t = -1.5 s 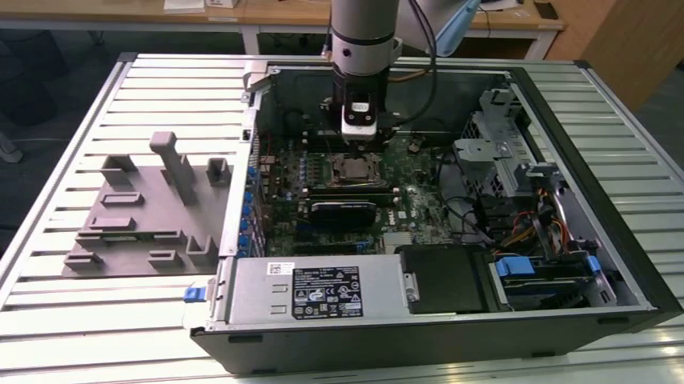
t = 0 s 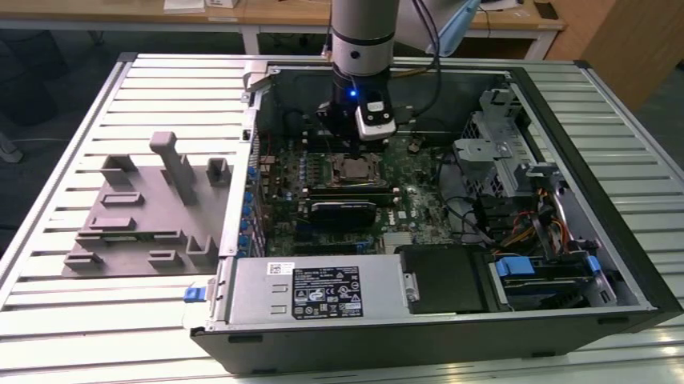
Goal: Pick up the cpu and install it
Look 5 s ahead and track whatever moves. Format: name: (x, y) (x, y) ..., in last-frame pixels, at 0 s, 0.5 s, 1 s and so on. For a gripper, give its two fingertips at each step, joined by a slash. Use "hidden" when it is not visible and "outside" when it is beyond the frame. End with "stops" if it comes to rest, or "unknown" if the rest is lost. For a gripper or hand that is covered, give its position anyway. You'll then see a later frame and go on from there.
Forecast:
gripper: (356, 156)/(355, 156) (355, 156)/(355, 156) (355, 156)/(355, 156) (355, 157)/(355, 156) (355, 157)/(355, 157) (355, 158)/(354, 158) (354, 161)/(354, 161) (349, 162)/(348, 162) (346, 164)/(345, 164) (343, 166)/(342, 166) (340, 167)/(340, 167)

